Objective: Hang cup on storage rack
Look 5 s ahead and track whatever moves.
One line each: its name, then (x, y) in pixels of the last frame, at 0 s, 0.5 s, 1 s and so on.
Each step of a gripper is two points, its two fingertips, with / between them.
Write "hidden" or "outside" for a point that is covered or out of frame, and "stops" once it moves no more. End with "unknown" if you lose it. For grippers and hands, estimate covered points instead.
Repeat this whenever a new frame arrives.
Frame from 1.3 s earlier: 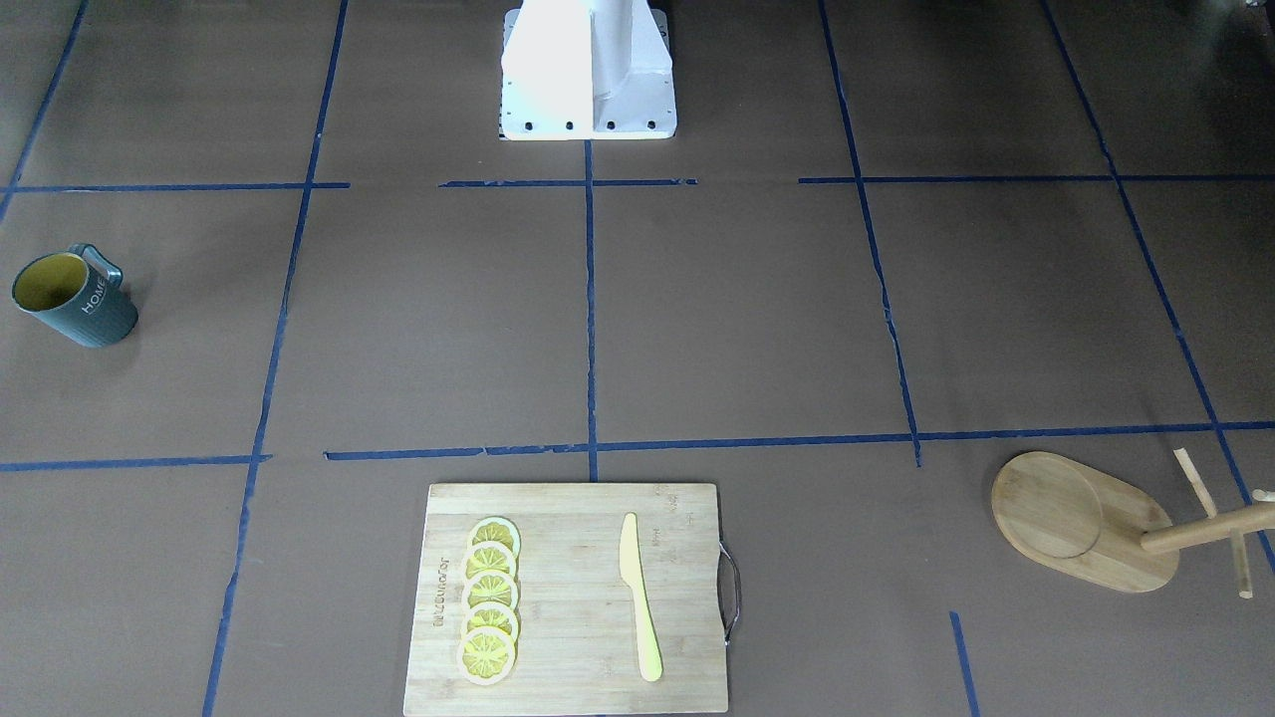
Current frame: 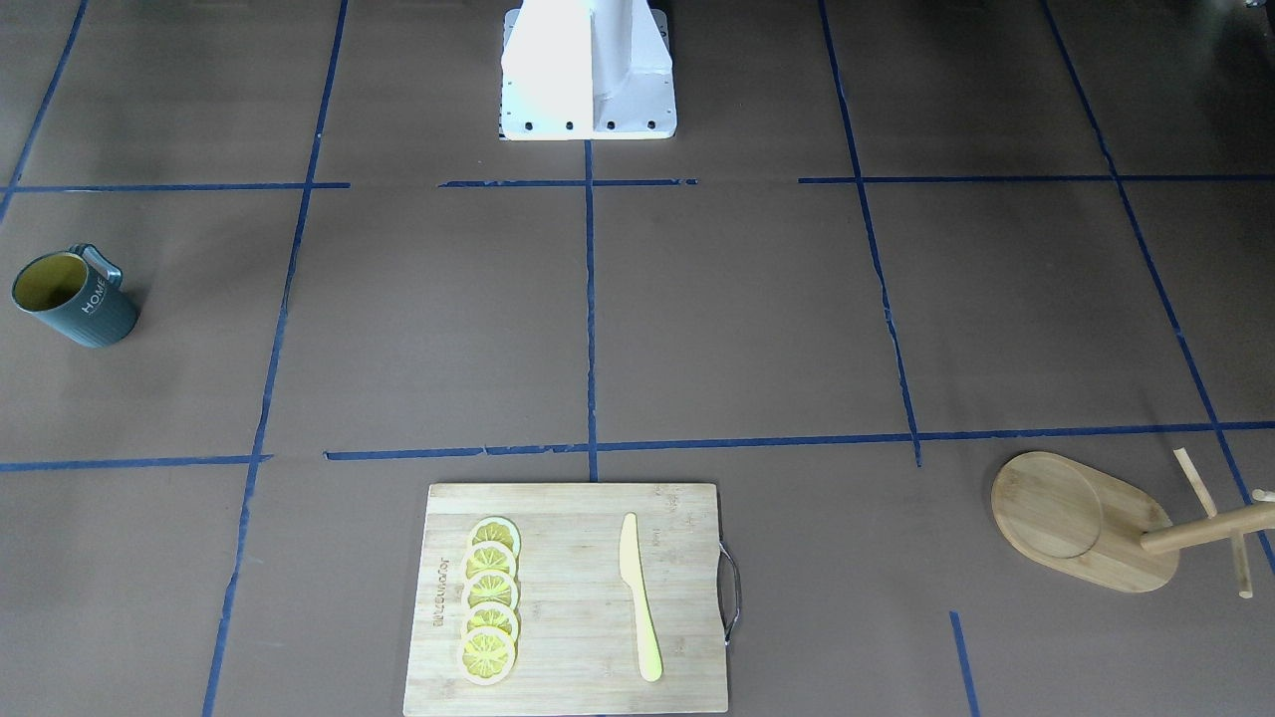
blue mug with yellow interior: (78, 297) (78, 297) (78, 297) (78, 297) (105, 308) (135, 320) (213, 322) (356, 310) (471, 300) (475, 296) (480, 293)
robot's right gripper: outside (23, 311)/outside (53, 306)/outside (51, 316)/(12, 330) (37, 322)/(33, 323) (60, 327)/(56, 328) (169, 343)/(165, 345) (339, 328)/(335, 329) (438, 298)/(434, 298) (432, 299)/(428, 299) (442, 284)/(438, 284)

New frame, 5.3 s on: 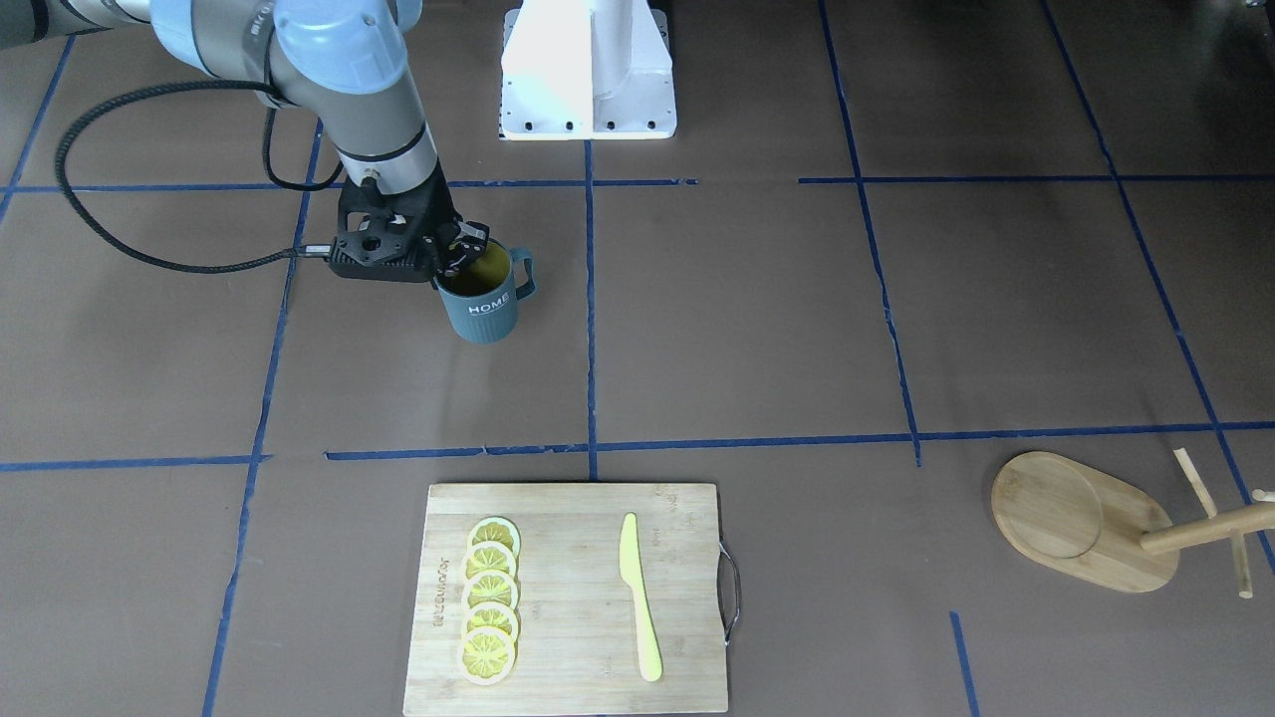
blue mug with yellow interior: (482, 291) (534, 298) (586, 305) stops
robot's left gripper: outside outside outside outside outside outside outside outside outside (1189, 321)/(1101, 303) (945, 335)/(871, 282)
robot's right gripper: (445, 286)/(441, 286) (512, 297)/(508, 297) (560, 302)/(556, 301) (561, 300)/(558, 300) (576, 293)/(549, 291) (578, 273)/(501, 269) (524, 281)/(437, 279) (417, 299)/(324, 300) (257, 332)/(157, 339) (89, 328)/outside outside

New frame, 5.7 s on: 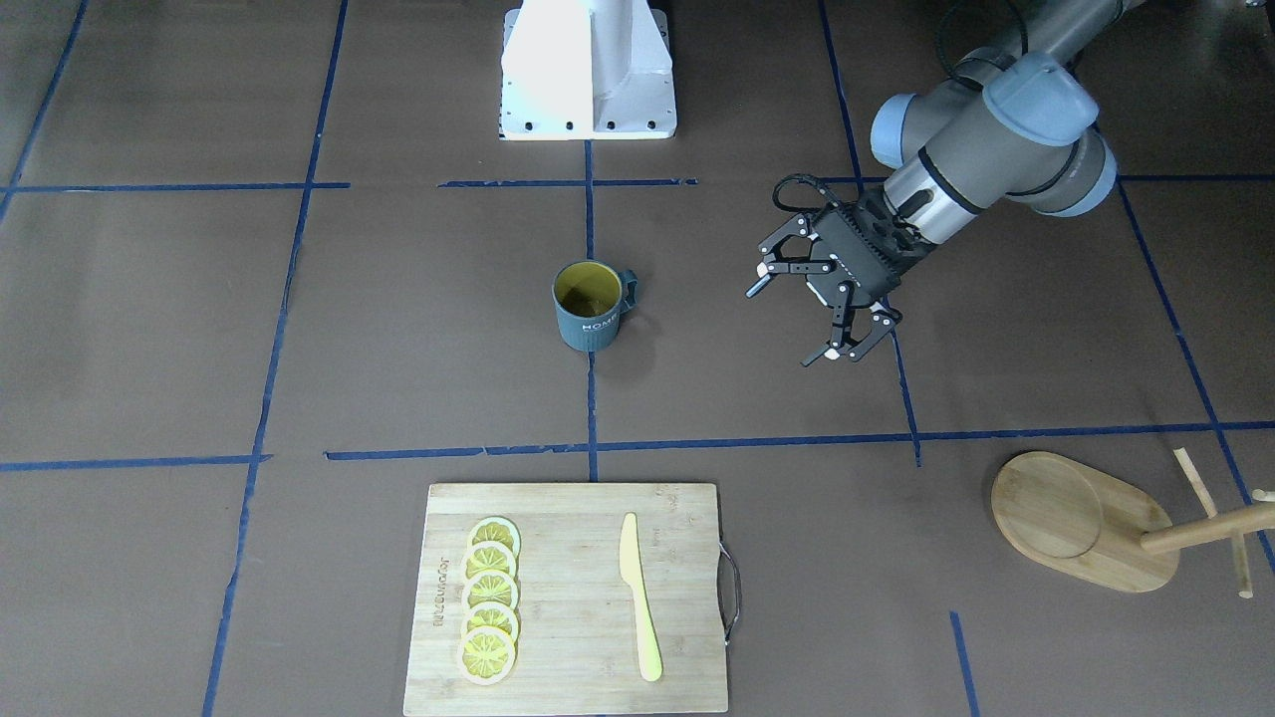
blue mug with yellow interior: (592, 307) (592, 307) (592, 307) (592, 307) (592, 307) (592, 311) (593, 316) (593, 321) (681, 347) (796, 379) (911, 411)
robot's left gripper: (806, 362)/(754, 299) (711, 338)/(668, 284) (669, 307)/(630, 257) (646, 305)/(608, 256) (633, 320)/(593, 275) (616, 318)/(591, 289) (596, 301)/(587, 290) (600, 302)/(588, 291) (691, 350)/(678, 341) (834, 375)/(824, 372) (888, 358)/(886, 359)

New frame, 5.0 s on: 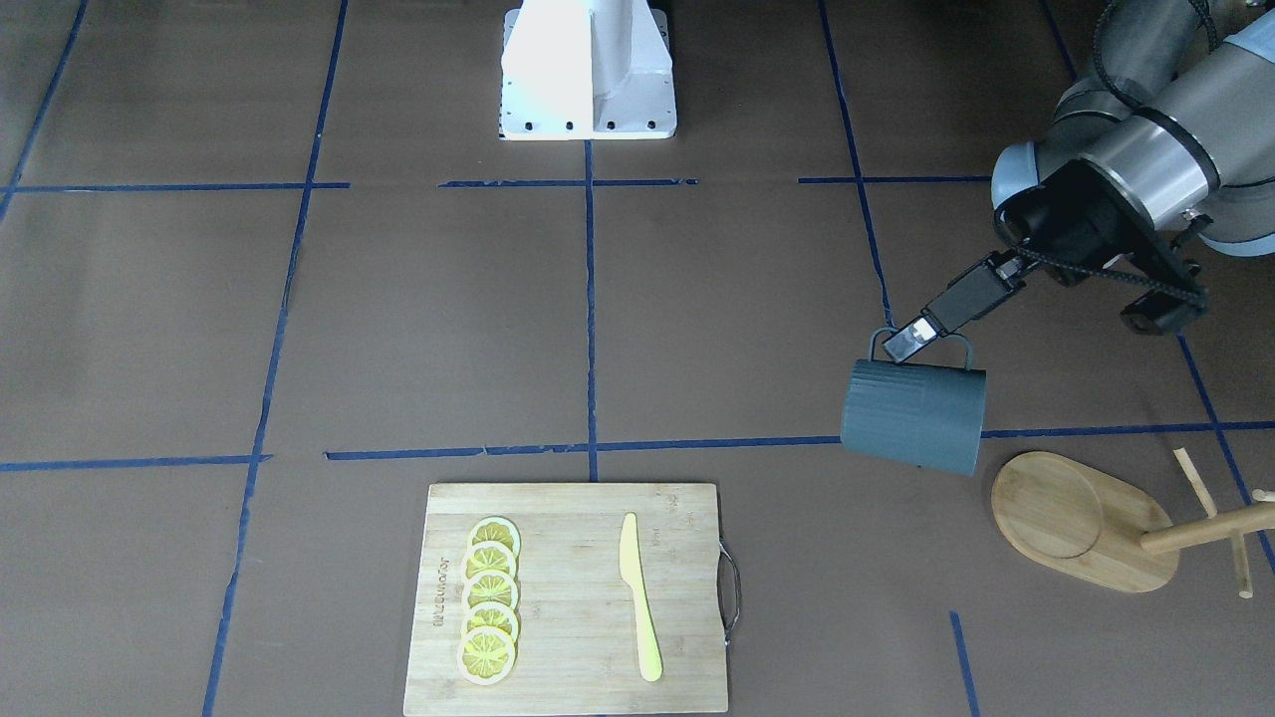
blue mug with yellow interior: (914, 412) (1002, 434) (1089, 456) (1176, 479) (1201, 487) (1221, 496) (1228, 501) stops
robot's left gripper: (890, 358)/(888, 358) (956, 369)/(958, 368) (1059, 408)/(1072, 412) (1138, 428)/(1157, 434) (1165, 435)/(1185, 442) (1194, 448)/(1215, 455) (1204, 456)/(1224, 464) (1209, 459)/(1230, 467) (1202, 451)/(1246, 469) (1195, 427)/outside (1199, 388)/(1260, 399)

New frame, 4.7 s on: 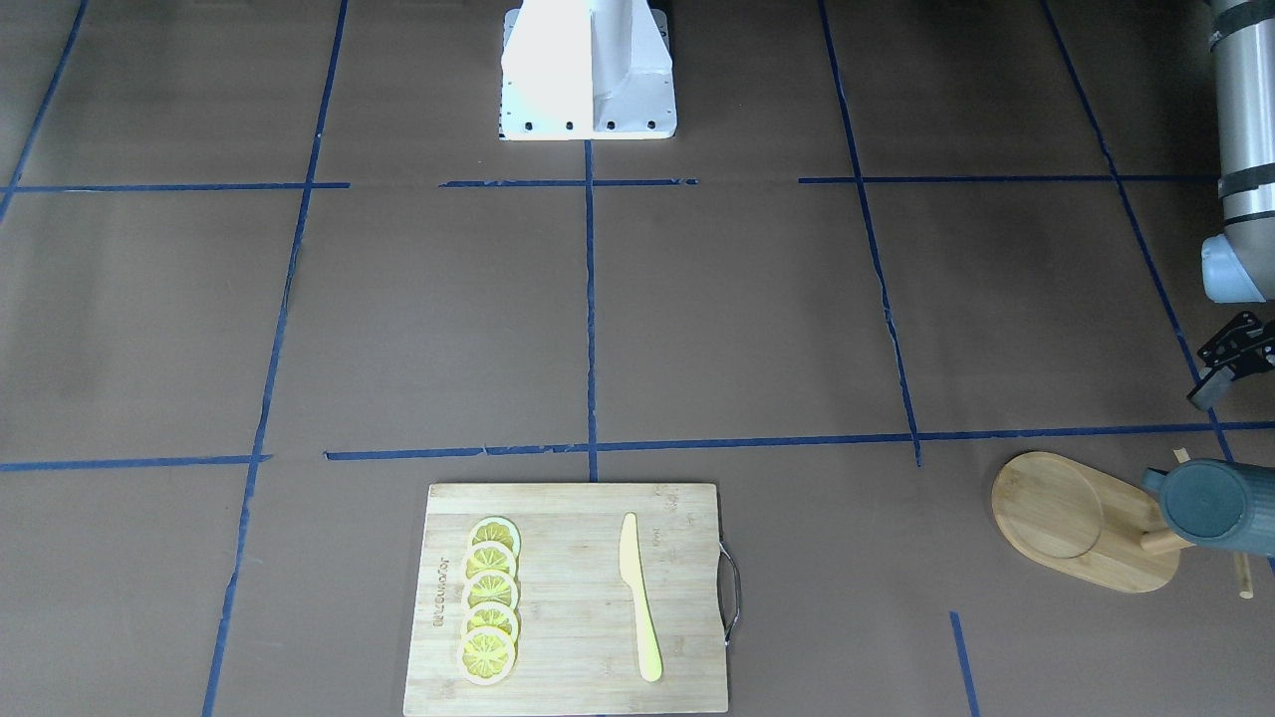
robot's left gripper: (1196, 409)/outside (1204, 376)/(1238, 373) (1240, 384)/(1228, 358) outside/(1246, 386) outside outside outside outside outside outside outside

